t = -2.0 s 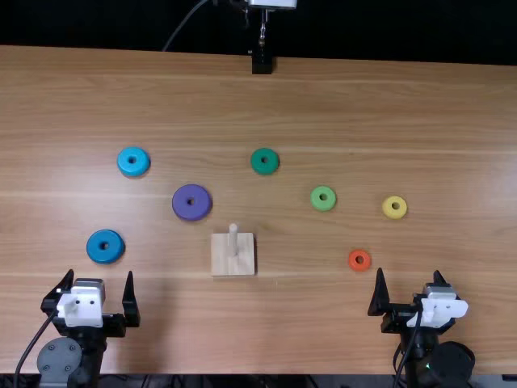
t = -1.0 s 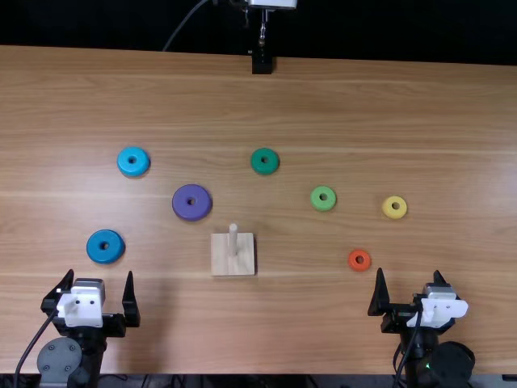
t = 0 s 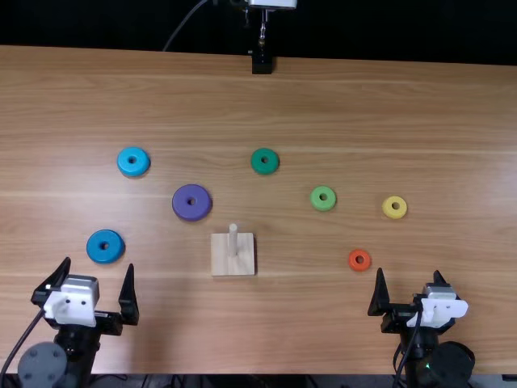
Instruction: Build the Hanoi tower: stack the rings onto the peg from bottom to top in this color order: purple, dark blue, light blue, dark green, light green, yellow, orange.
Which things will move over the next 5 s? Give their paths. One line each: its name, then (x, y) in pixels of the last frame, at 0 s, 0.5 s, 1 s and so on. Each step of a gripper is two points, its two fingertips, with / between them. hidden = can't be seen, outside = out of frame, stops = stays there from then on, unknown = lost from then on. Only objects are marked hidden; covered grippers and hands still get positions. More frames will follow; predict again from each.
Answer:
purple ring: (191, 202) (191, 202) (191, 202) (191, 202) (191, 202) (191, 202) (191, 202) (191, 203) (179, 211) (182, 209) (202, 212)
robot's left gripper: (72, 257)/(131, 264) (58, 245)/(121, 249) (111, 207)/(166, 217) (140, 200)/(189, 214) (161, 199)/(206, 214) (168, 192)/(211, 207) (171, 194)/(213, 208) (175, 191)/(211, 203) (163, 203)/(201, 216) (150, 198)/(193, 212) (182, 193)/(225, 212)

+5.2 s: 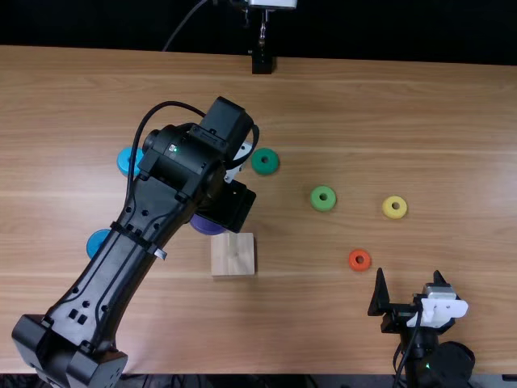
purple ring: (210, 213) (228, 223) (229, 226) (230, 231) (232, 233) (233, 234) (233, 242) (233, 255) stops
robot's left gripper: (193, 196)/(236, 214) (212, 205)/(256, 224) (212, 205)/(255, 224) (215, 211)/(258, 231) (216, 213)/(258, 233) (217, 215)/(259, 234) (216, 214)/(261, 235) (215, 200)/(264, 221) (114, 181)/(173, 184) (72, 230)/(127, 233) (77, 249)/(127, 256)

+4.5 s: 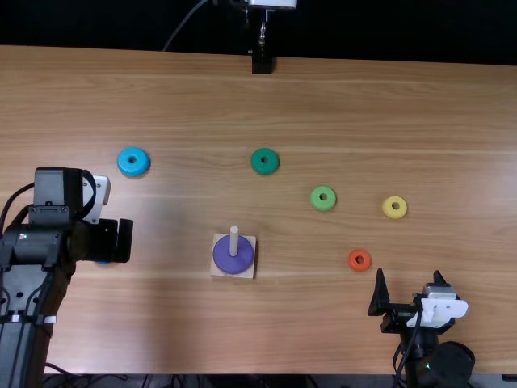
dark blue ring: (105, 247) hidden hidden (105, 247) (105, 247) (105, 247) (102, 246) (94, 240) (95, 228) (129, 220) (165, 225)
robot's left gripper: (71, 231)/(125, 235) (78, 250)/(127, 257) (83, 255)/(130, 263) (84, 240)/(131, 247) (84, 240)/(131, 248) (85, 242)/(131, 249) (86, 243)/(131, 251) (73, 233)/(109, 240) (74, 224)/(112, 230) (112, 211)/(152, 220) (168, 208)/(210, 218)

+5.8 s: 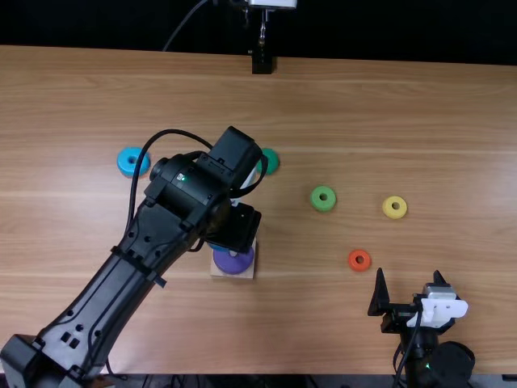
dark blue ring: (223, 232) (227, 228) (229, 231) (229, 234) (231, 245) (232, 255) stops
robot's left gripper: (205, 225)/(245, 237) (209, 221)/(249, 232) (217, 218)/(256, 229) (212, 227)/(251, 238) (208, 229)/(253, 242) (189, 212)/(241, 222) (127, 168)/(186, 167) (62, 202)/(124, 204) (71, 223)/(130, 231) (86, 202)/(139, 208) (100, 166)/(148, 172)

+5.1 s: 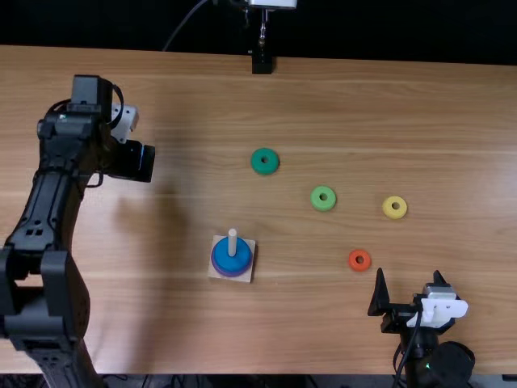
light blue ring: hidden (133, 162) (133, 162) (133, 162) (128, 161) (123, 160) (120, 163) (118, 171) hidden hidden hidden
robot's left gripper: (101, 163)/(148, 168) (107, 154)/(153, 160) (111, 159)/(155, 164) (111, 158)/(155, 163) (112, 161)/(155, 166) (106, 161)/(137, 166) (99, 165)/(132, 171) (99, 169)/(136, 176) (129, 180)/(169, 188) (165, 207)/(205, 218) (189, 225)/(227, 238)

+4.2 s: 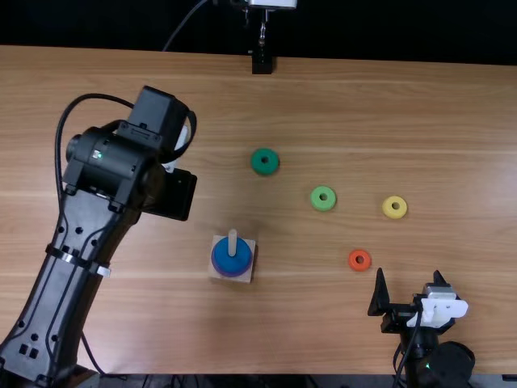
robot's left gripper: (139, 189)/(181, 198) (174, 221)/(214, 233) (194, 224)/(233, 237) (205, 226)/(243, 239) (209, 223)/(246, 236) (213, 230)/(249, 243) (210, 233)/(247, 247) (201, 229)/(249, 246) (141, 174)/(198, 175) (89, 191)/(143, 181) (88, 244)/(142, 245)

